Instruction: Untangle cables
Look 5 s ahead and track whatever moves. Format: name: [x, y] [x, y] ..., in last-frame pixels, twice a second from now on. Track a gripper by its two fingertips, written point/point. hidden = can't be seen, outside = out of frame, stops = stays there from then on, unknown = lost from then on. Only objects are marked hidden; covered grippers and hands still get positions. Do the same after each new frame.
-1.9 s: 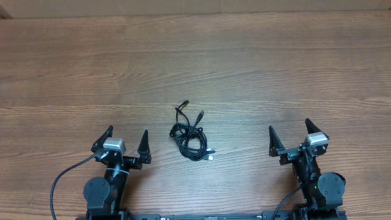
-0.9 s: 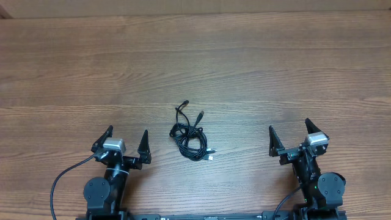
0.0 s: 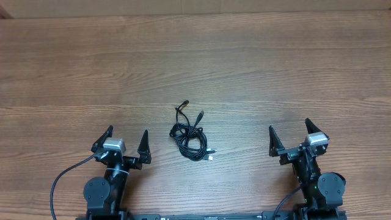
robot's left gripper: [114, 127]/[146, 131] [114, 127]/[146, 131] [115, 127]/[146, 131] [116, 129]/[148, 134] [113, 131]/[147, 137] [117, 125]/[150, 132] [151, 113]/[181, 128] [153, 121]/[181, 137] [159, 127]/[184, 142] [169, 126]/[185, 145] [178, 117]/[189, 137]

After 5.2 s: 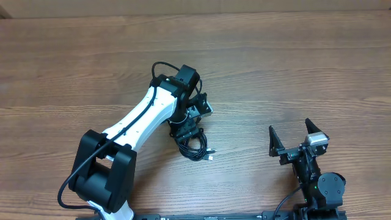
tangled black cable bundle: [191, 137] [191, 137] [191, 137] [191, 137] [191, 138] [194, 138] [196, 138] [201, 132] [217, 137] [228, 143] [237, 138]
robot's left gripper: [179, 121]/[188, 138] [180, 127]/[188, 143] [178, 133]/[187, 150] [180, 129]/[189, 147] [179, 135]/[188, 152] [183, 141]/[186, 147] [185, 143]/[185, 143] [191, 130]/[191, 131] [207, 137]/[207, 138] [217, 142]/[217, 142] [225, 137]/[225, 137]
robot's right gripper: [272, 126]/[305, 120] [272, 126]/[305, 120] [272, 126]/[305, 120] [272, 126]/[305, 120] [272, 126]/[305, 120] [272, 126]/[305, 120] [272, 126]/[305, 120] [272, 126]/[305, 120] [272, 126]/[305, 120] [271, 127]/[297, 123] [278, 130]/[307, 123]

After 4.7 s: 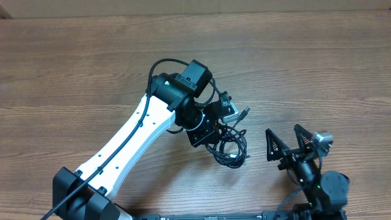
tangled black cable bundle: [230, 143] [241, 135] [247, 126] [251, 128] [254, 129] [257, 131] [261, 135] [266, 139] [268, 139] [268, 134] [261, 122]
robot's left gripper: [217, 142]/[217, 142] [229, 135]/[229, 135] [234, 127]/[234, 127] [241, 127]/[241, 127] [243, 127]/[243, 127] [248, 134]/[248, 135] [250, 138]/[250, 138] [254, 139]/[254, 139] [255, 138]/[255, 138] [248, 129]/[248, 129] [238, 119]/[238, 119]
robot's right gripper: [269, 130]/[295, 126] [279, 126]/[309, 122] [276, 121]/[306, 121] [266, 128]/[294, 121] [262, 130]/[289, 120] [262, 129]/[290, 120] [271, 124]/[300, 122] [271, 124]/[301, 124] [282, 125]/[315, 129] [289, 124]/[323, 131] [293, 126]/[327, 134]

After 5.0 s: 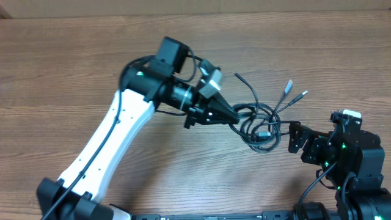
tangled black cable bundle: [261, 122] [249, 121] [247, 119] [238, 111] [225, 96] [232, 89] [240, 92] [240, 92] [250, 94] [252, 93] [253, 92]
robot's left gripper: [238, 119]/[238, 119] [224, 118]/[223, 118] [224, 118]/[223, 118] [221, 104]/[221, 104] [210, 89]/[211, 89] [216, 85]/[216, 85] [226, 89]/[226, 89] [226, 89]/[226, 90] [239, 95]/[240, 95] [242, 96]/[242, 96] [242, 97]/[242, 97]
robot's right gripper: [293, 126]/[327, 134] [295, 126]/[330, 134] [293, 125]/[327, 132] [282, 123]/[313, 127] [265, 123]/[290, 118] [258, 112]/[280, 115] [255, 110]/[275, 115] [255, 110]/[275, 115] [256, 111]/[277, 117] [258, 111]/[280, 120] [259, 112]/[283, 121]

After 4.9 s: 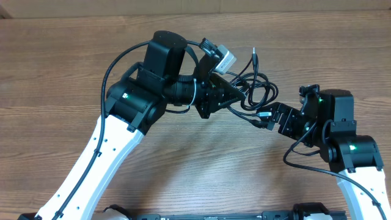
tangled black cable bundle: [254, 92] [251, 92] [248, 92] [249, 94] [245, 98] [244, 101] [243, 104] [242, 106] [243, 104] [243, 102] [248, 103]
robot's left gripper: [242, 96]/[243, 96] [240, 98]/[240, 98] [237, 96]/[237, 97] [239, 106]/[239, 106] [228, 101]/[228, 101] [226, 106]/[226, 106] [229, 112]/[229, 112] [228, 116]/[228, 117] [232, 114]/[232, 114] stops
robot's right gripper: [259, 112]/[283, 121] [259, 113]/[283, 122] [262, 113]/[286, 122] [263, 113]/[287, 122] [263, 113]/[288, 122] [261, 113]/[285, 121] [261, 113]/[285, 121] [261, 107]/[285, 113] [260, 90]/[284, 95] [265, 81]/[290, 88] [284, 89]/[312, 101]

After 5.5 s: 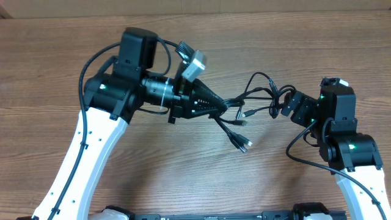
tangled black cable bundle: [254, 105] [249, 102] [245, 101] [252, 109] [259, 119] [254, 119] [247, 120] [239, 121] [235, 121] [233, 123] [232, 124]
robot's left gripper: [225, 107]/[225, 107] [214, 96]/[214, 96] [208, 91]/[208, 91] [207, 90]/[207, 92] [203, 91]/[205, 96] [214, 116]/[220, 127] [228, 126]/[230, 146] [228, 122]/[228, 148] [231, 131]/[231, 146] [231, 130]/[230, 142] [229, 133]/[229, 136]
robot's right gripper: [289, 97]/[318, 110] [290, 100]/[319, 113] [291, 105]/[313, 115] [290, 111]/[292, 112] [287, 113]/[287, 113] [275, 115]/[275, 115] [259, 113]/[259, 113] [251, 113]/[251, 113] [249, 114]/[249, 114] stops

